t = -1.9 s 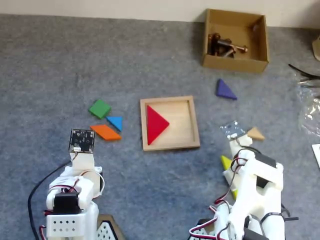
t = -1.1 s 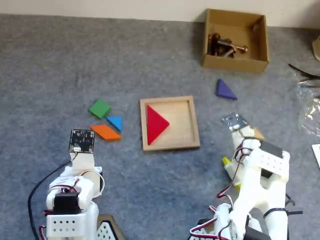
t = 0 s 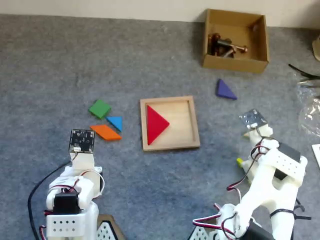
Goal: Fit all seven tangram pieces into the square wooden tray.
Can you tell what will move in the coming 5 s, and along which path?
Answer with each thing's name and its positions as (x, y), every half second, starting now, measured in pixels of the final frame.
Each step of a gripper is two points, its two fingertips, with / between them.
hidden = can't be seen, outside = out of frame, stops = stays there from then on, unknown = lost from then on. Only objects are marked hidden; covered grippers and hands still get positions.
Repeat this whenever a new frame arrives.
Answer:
large yellow triangle: (254, 178) (254, 178) (253, 179) (251, 180) (246, 149) (228, 124) (212, 109) (195, 107) (185, 108) (177, 108) (172, 108)
right gripper: (245, 181)/(262, 172) (245, 181)/(262, 172) (244, 182)/(262, 173) (242, 184)/(260, 174) (238, 153)/(255, 143) (219, 128)/(236, 118) (203, 113)/(219, 103) (186, 111)/(202, 101) (176, 112)/(191, 102) (169, 113)/(184, 102) (164, 112)/(179, 102)

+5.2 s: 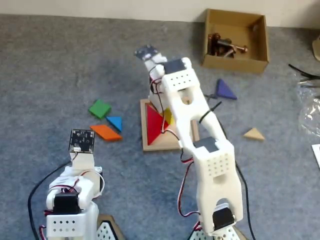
right gripper: (162, 113)/(177, 103) (162, 116)/(178, 104) (162, 116)/(179, 104) (162, 110)/(182, 100) (174, 106)/(190, 97) (191, 103)/(201, 99) (193, 111)/(198, 109) (191, 115)/(196, 113) (182, 115)/(186, 113) (175, 115)/(180, 113) (187, 95)/(192, 93)

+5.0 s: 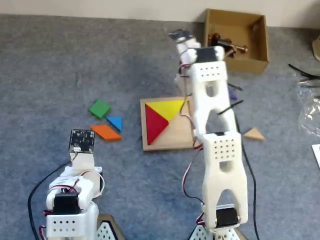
right gripper: (187, 95)/(192, 93) (226, 91)/(231, 90) (248, 92)/(253, 91) (241, 93)/(247, 92) (225, 94)/(235, 93) (226, 94)/(235, 93) (237, 86)/(245, 86) (239, 108)/(246, 107) (241, 130)/(247, 129) (235, 152)/(240, 151) (226, 175)/(231, 173)

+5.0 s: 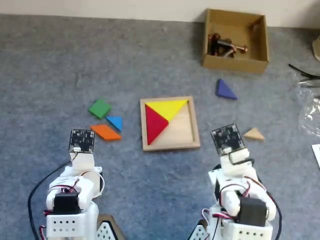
left gripper: (82, 170)/(87, 170) (82, 170)/(87, 170) (82, 170)/(87, 170) (82, 169)/(87, 169) (81, 162)/(85, 162) (76, 157)/(80, 157) (71, 146)/(75, 146) (66, 135)/(70, 135) (75, 120)/(79, 120) (92, 107)/(104, 109) (92, 108)/(109, 124)
right gripper: (226, 175)/(231, 173) (226, 176)/(231, 175) (219, 181)/(224, 179) (220, 178)/(225, 177) (219, 178)/(223, 176) (211, 178)/(215, 176) stops

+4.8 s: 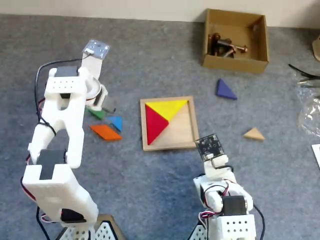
left gripper: (93, 105)/(114, 112) (90, 113)/(102, 143) (93, 114)/(96, 139) (96, 116)/(101, 136) (98, 116)/(106, 134) (98, 116)/(114, 143) (99, 121)/(113, 150) (99, 121)/(113, 147) (100, 121)/(113, 145) stops

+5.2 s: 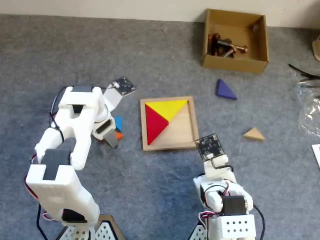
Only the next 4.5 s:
orange parallelogram: (107, 133) (110, 130) (112, 126) (114, 125) (114, 125) (114, 125) (115, 125) (116, 125) stops
small light blue triangle: (116, 122) (117, 117) (118, 111) (118, 108) (118, 108) (118, 108) (118, 108) hidden hidden hidden
left gripper: (99, 123)/(114, 147) (99, 124)/(109, 142) (98, 125)/(105, 137) (97, 124)/(104, 139) (97, 117)/(107, 136) (100, 114)/(108, 130) (104, 120)/(112, 139) (108, 121)/(115, 141) (111, 120)/(119, 140) (115, 119)/(122, 138)

